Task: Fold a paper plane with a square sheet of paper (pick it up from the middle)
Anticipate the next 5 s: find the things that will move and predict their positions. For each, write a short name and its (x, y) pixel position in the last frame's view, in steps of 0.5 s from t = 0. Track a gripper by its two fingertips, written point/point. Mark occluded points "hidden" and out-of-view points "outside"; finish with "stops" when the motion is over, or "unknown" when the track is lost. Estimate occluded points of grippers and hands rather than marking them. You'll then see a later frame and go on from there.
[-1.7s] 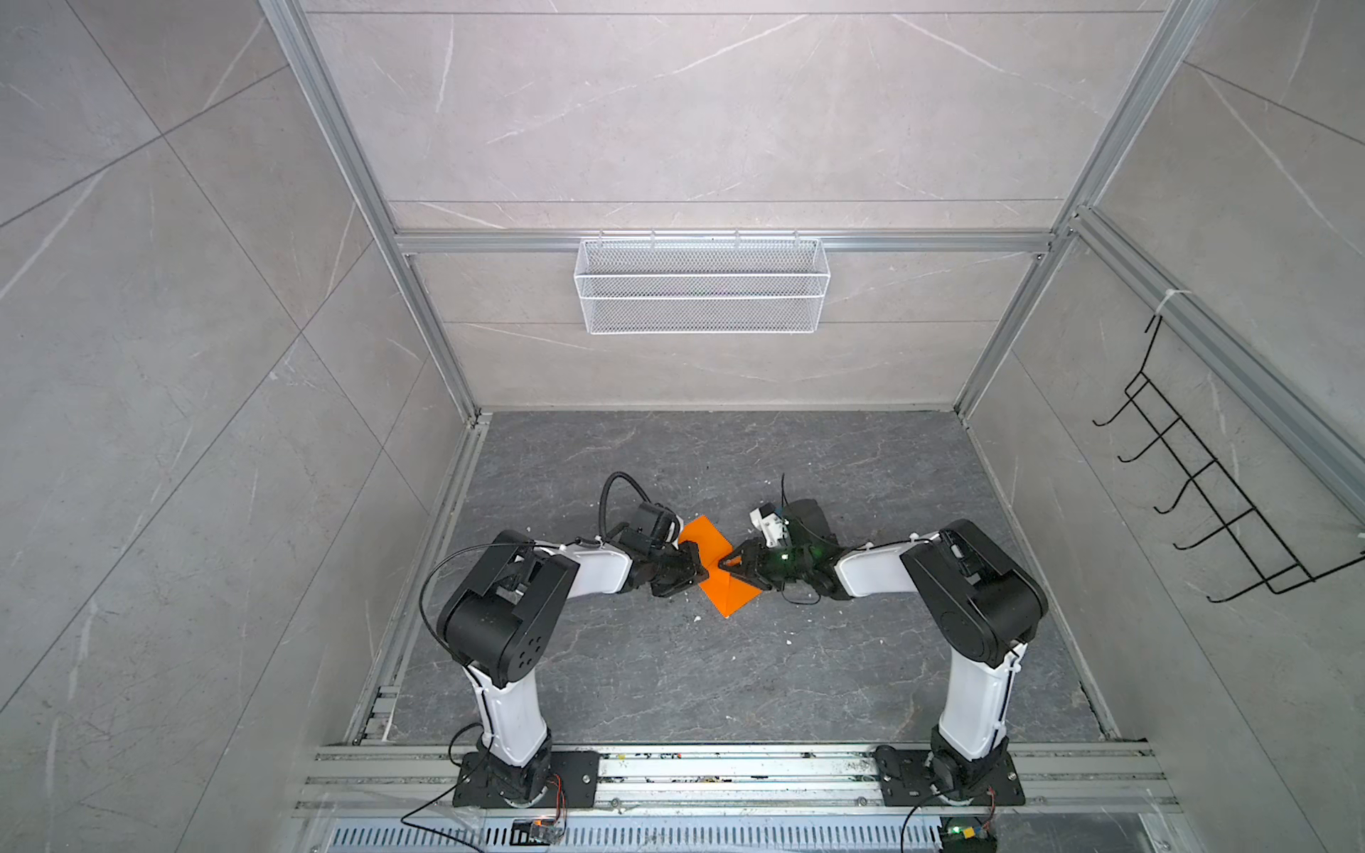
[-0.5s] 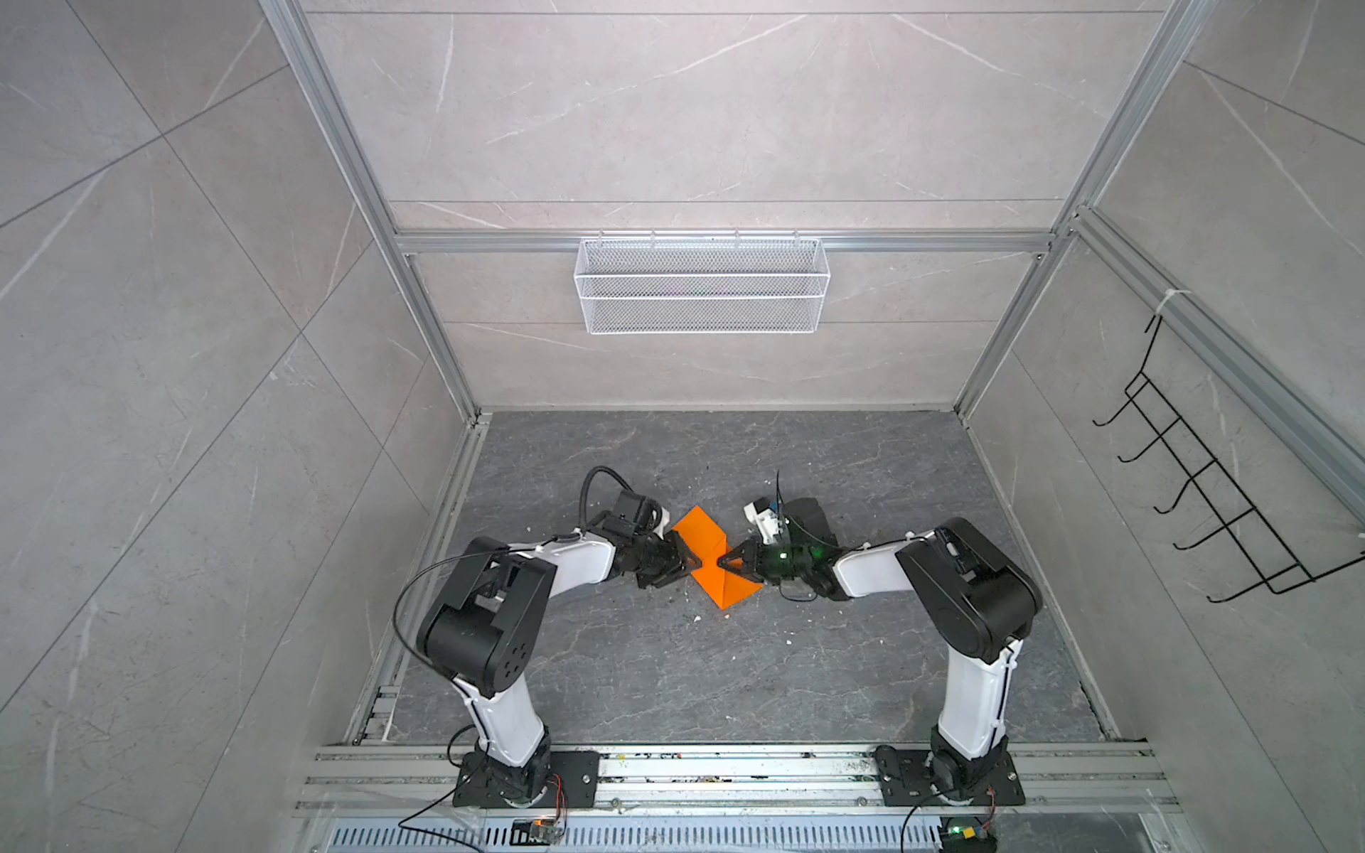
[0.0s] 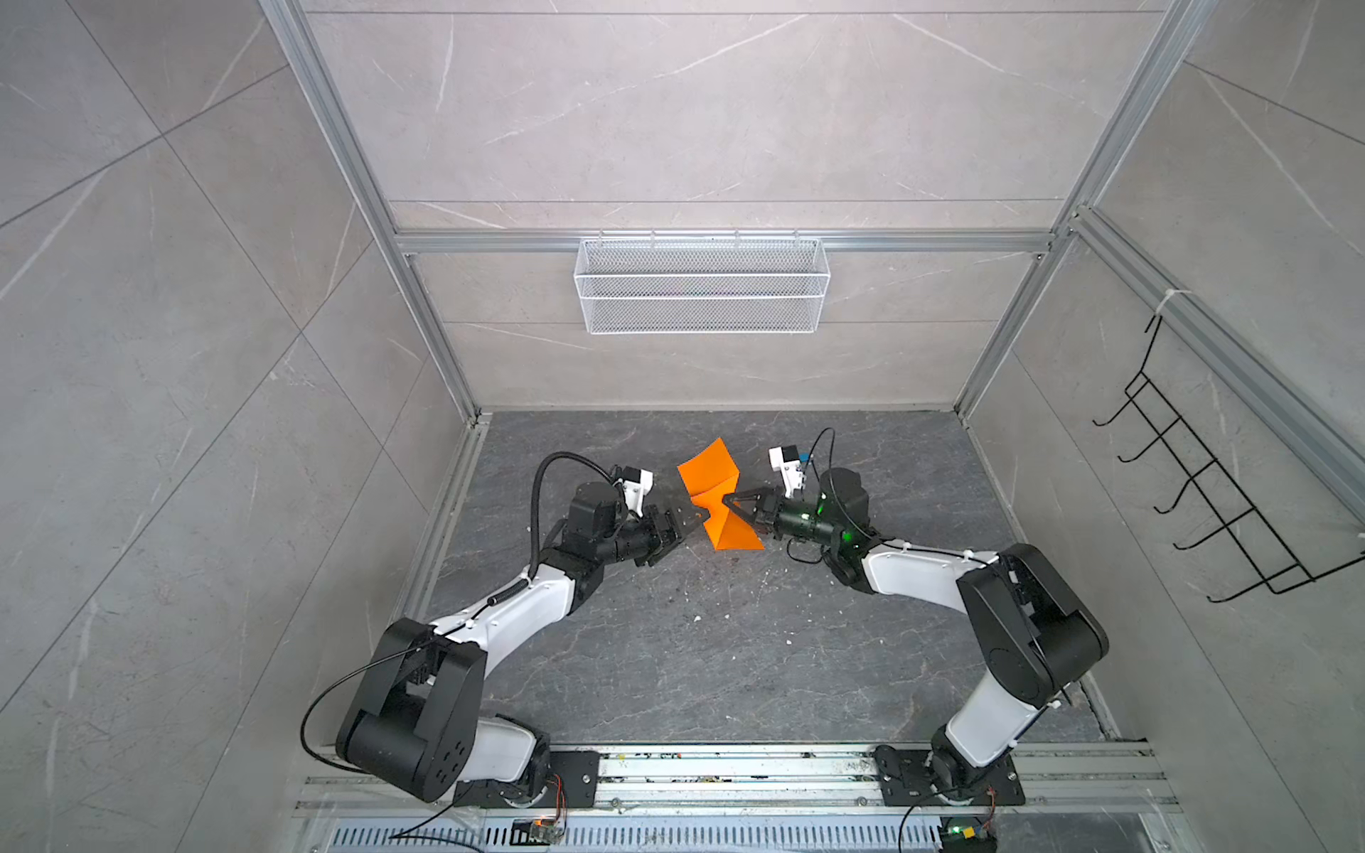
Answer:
orange paper sheet: (719, 495) (716, 484) (715, 476) (690, 499) (653, 527) (673, 552) (684, 545) (690, 546) (696, 551) (727, 569) (729, 569)
left gripper: (691, 531)/(704, 514) (704, 525)/(714, 510) (714, 520)/(723, 508) (689, 532)/(703, 523) (653, 549)/(675, 544) (685, 564)/(717, 565) (664, 541)/(671, 518) (648, 537)/(644, 506) (638, 539)/(628, 507) (661, 535)/(644, 510) (668, 597)/(700, 563)
right gripper: (725, 503)/(723, 497) (728, 496)/(724, 490) (730, 491)/(726, 485) (766, 507)/(761, 492) (814, 527)/(808, 500) (823, 540)/(819, 512) (736, 555)/(734, 534) (702, 562)/(702, 545) (686, 566)/(689, 553) (719, 574)/(727, 559) (721, 563)/(727, 552)

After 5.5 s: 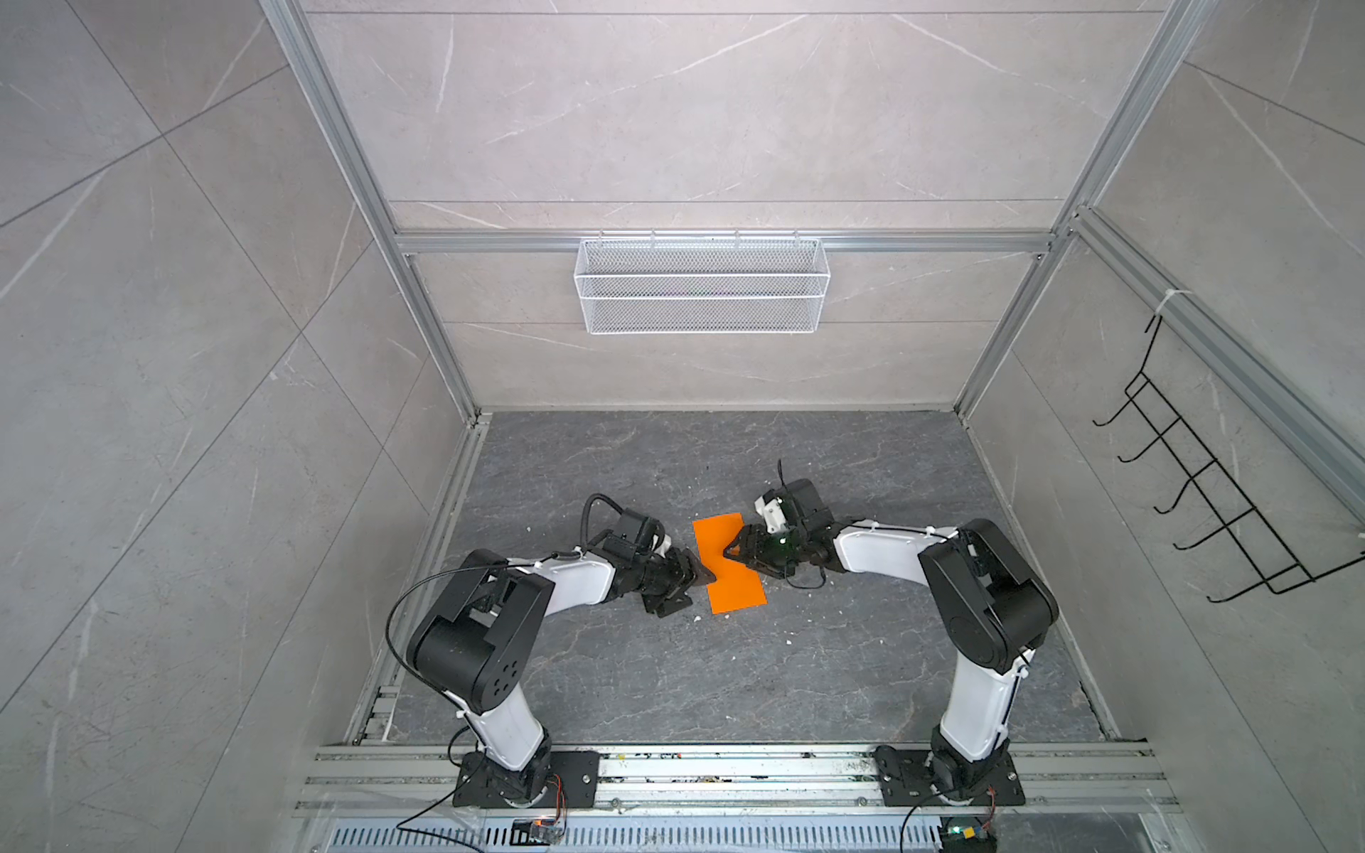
orange paper sheet: (729, 563) (729, 561) (728, 561) (729, 559) (734, 557) (729, 559) (728, 560) (724, 561) (717, 563) (711, 574) (706, 584)
left gripper: (691, 603)/(714, 578) (712, 597)/(732, 578) (710, 581)/(726, 565) (710, 574)/(720, 563) (710, 572)/(719, 563) (704, 576)/(712, 567) (700, 577)/(708, 567) (693, 569)/(702, 556) (680, 546)/(693, 529) (680, 557)/(697, 543) (680, 567)/(702, 557)
right gripper: (723, 554)/(732, 544) (723, 552)/(732, 542) (724, 551)/(732, 542) (725, 550)/(732, 542) (749, 578)/(732, 554) (744, 642)/(723, 614) (742, 637)/(720, 610) (738, 634)/(716, 605) (734, 635)/(710, 599) (733, 643)/(705, 609) (732, 650)/(700, 618)

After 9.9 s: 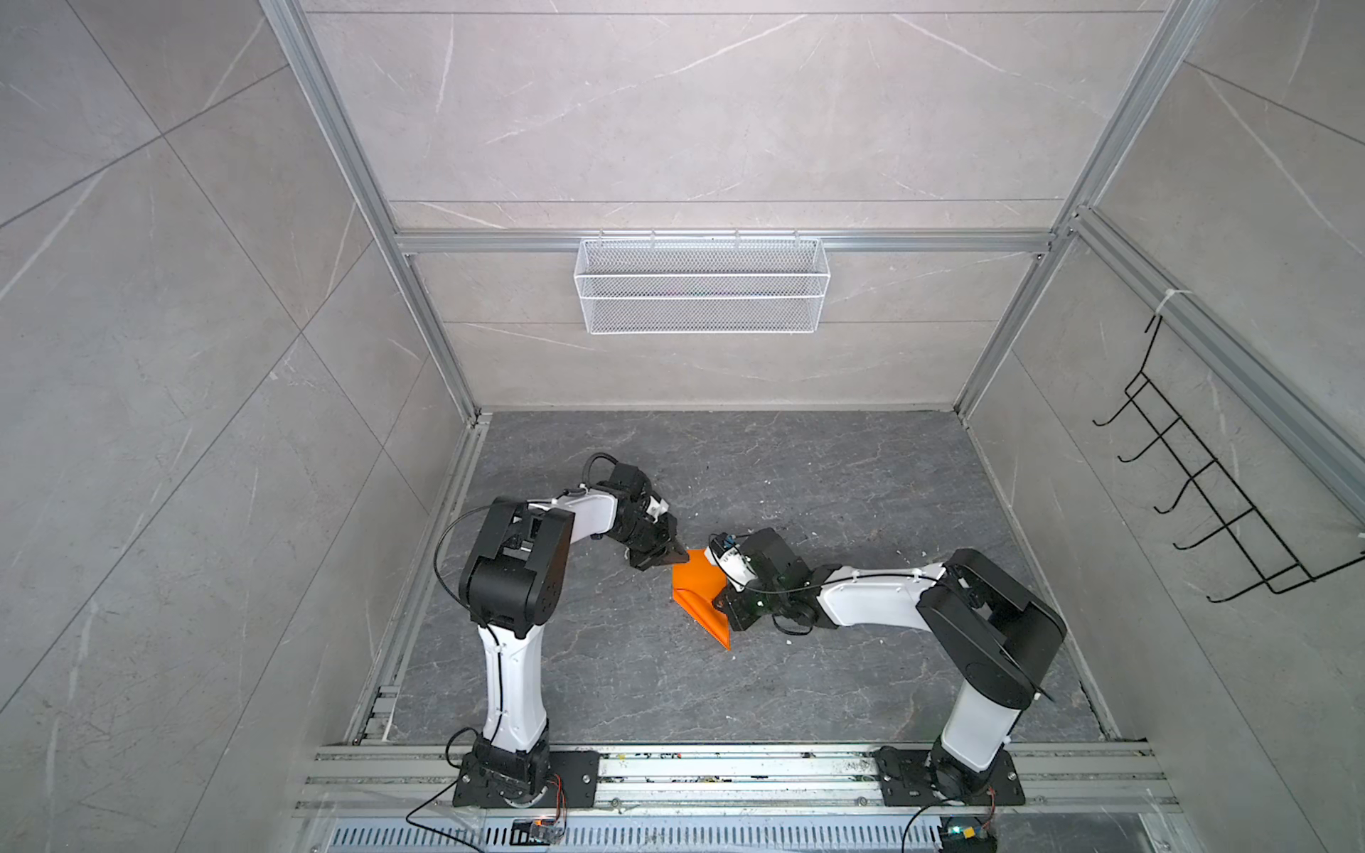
left gripper: (678, 563)/(689, 557) (678, 563)/(689, 557) (677, 562)/(689, 555) (679, 567)/(693, 558) (696, 599)/(709, 589) (695, 608)/(706, 599) (692, 613)/(701, 605) stops

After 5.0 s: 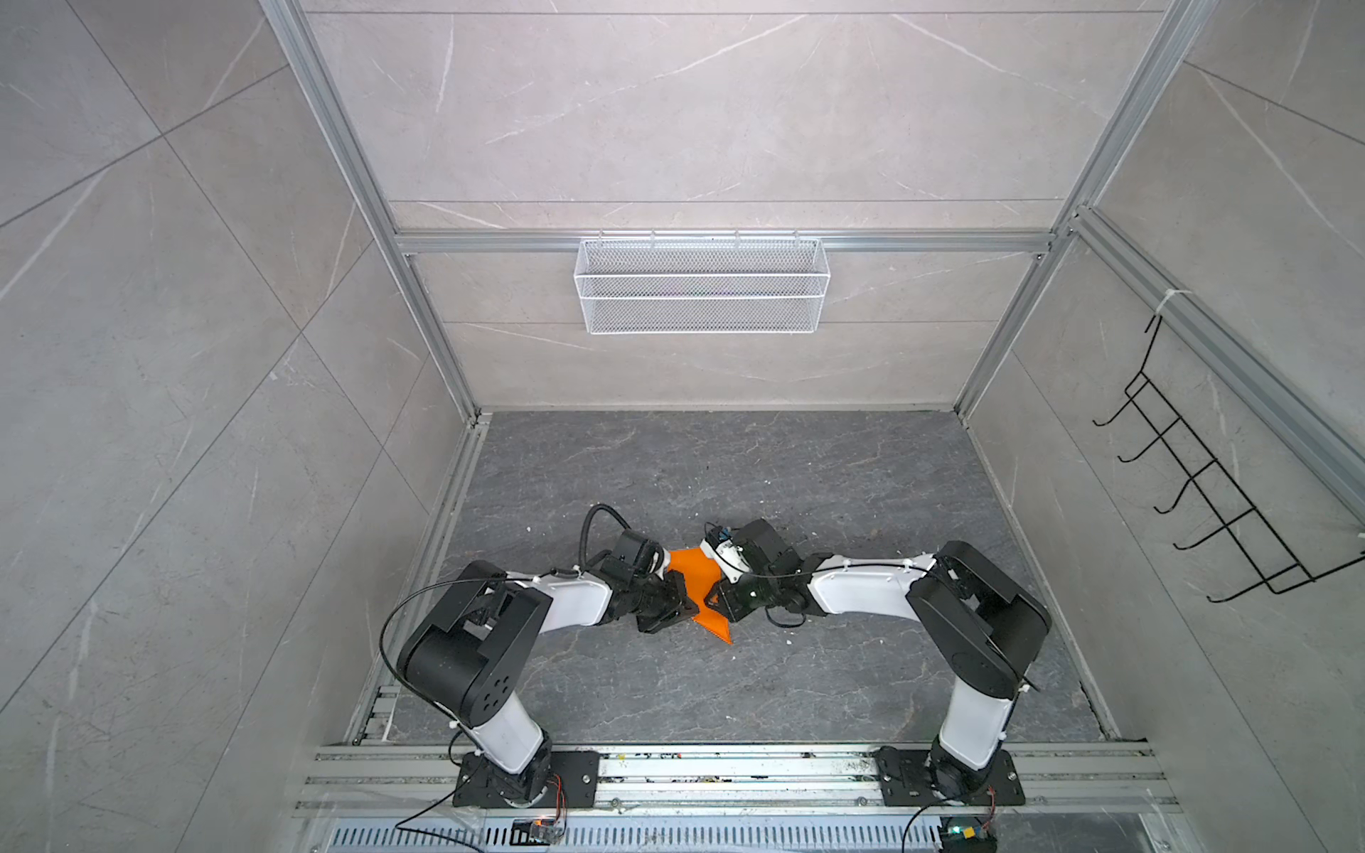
right gripper: (727, 618)/(706, 601) (724, 615)/(706, 603) (719, 621)/(705, 611) (718, 629)/(705, 620) (721, 632)/(710, 624) (725, 635)/(715, 627) (729, 638)/(719, 631) stops

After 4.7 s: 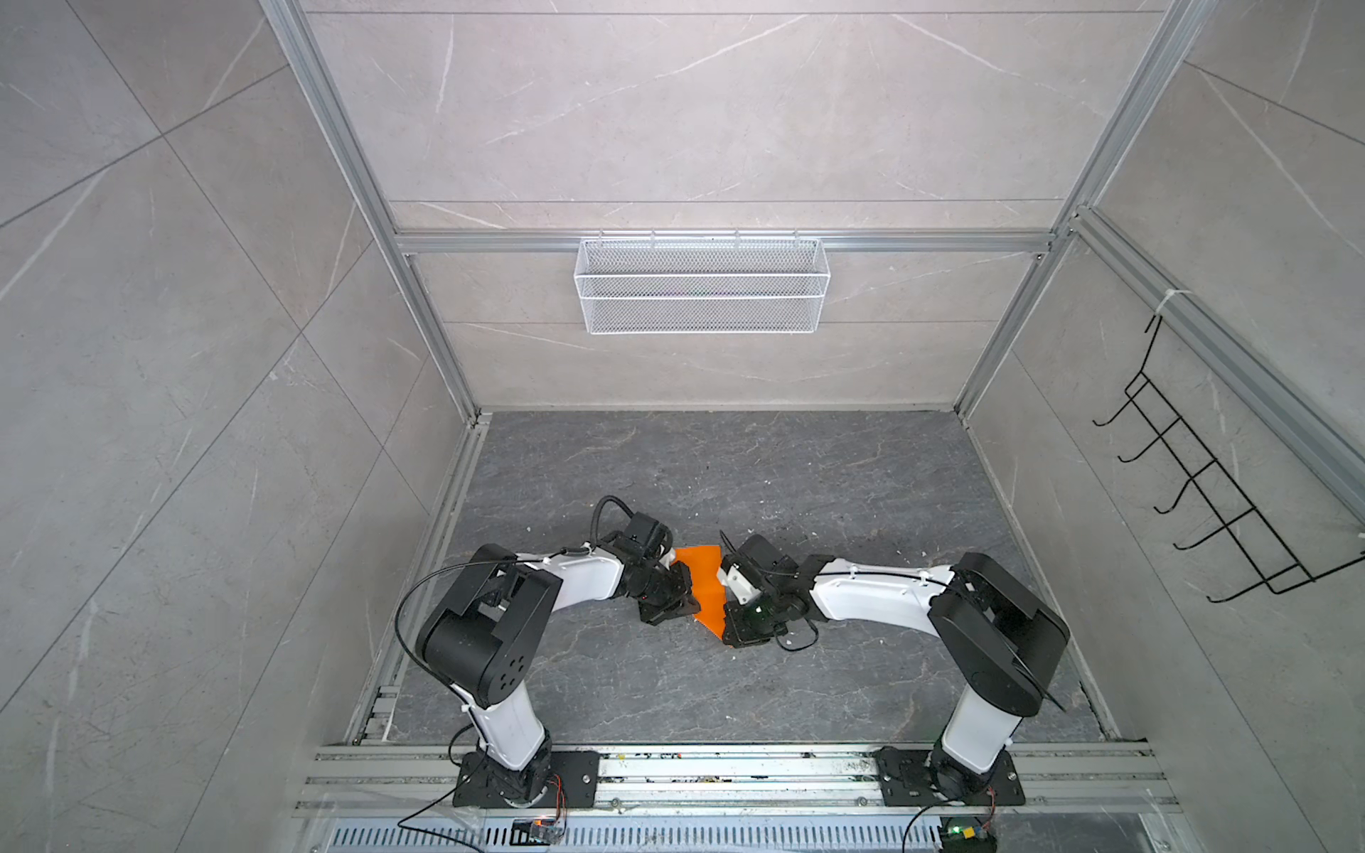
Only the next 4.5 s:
right gripper: (734, 646)/(723, 640) (732, 643)/(721, 637) (729, 640)/(719, 634) (727, 638)/(717, 631) (727, 638)/(717, 631) (727, 638)/(717, 631) (727, 638)/(717, 631) (708, 623)/(697, 614) stops

